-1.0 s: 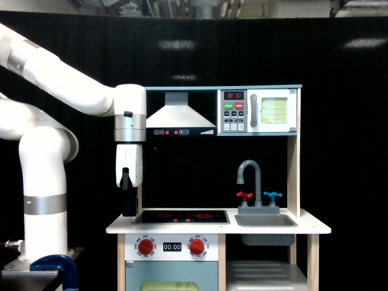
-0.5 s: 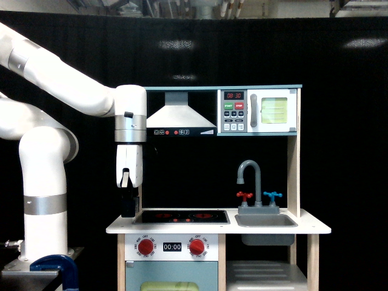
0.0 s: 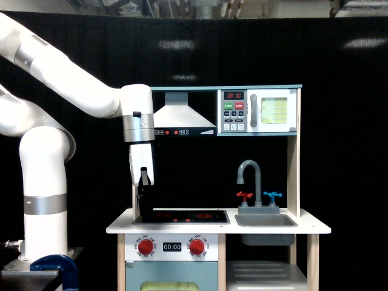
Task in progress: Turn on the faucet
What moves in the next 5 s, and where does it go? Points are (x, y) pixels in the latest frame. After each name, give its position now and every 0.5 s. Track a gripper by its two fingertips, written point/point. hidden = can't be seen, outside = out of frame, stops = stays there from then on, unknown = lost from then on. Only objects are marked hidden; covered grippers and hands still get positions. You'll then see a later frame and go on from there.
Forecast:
gripper: (144, 206)/(149, 212) (155, 189)/(176, 198) (170, 189)/(200, 195) (177, 188)/(208, 191) (180, 186)/(212, 187) (181, 182)/(211, 183) (181, 174)/(209, 174) (188, 169)/(215, 170) (196, 172)/(222, 173) (204, 176)/(230, 176) (211, 178)/(237, 178)

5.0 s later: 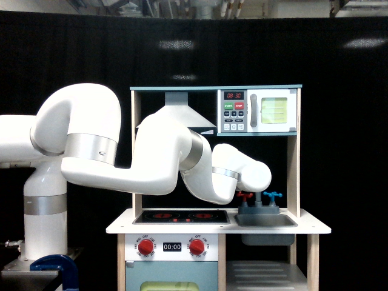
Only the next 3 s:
gray curved faucet spout: (253, 178) (254, 178) hidden hidden hidden (261, 179) (261, 179)
gripper: (211, 178)/(237, 178) (214, 178)/(240, 179) (221, 179)/(247, 179) (229, 179)/(255, 180) (233, 180)/(259, 180) (224, 178)/(252, 178) (206, 170)/(235, 170)

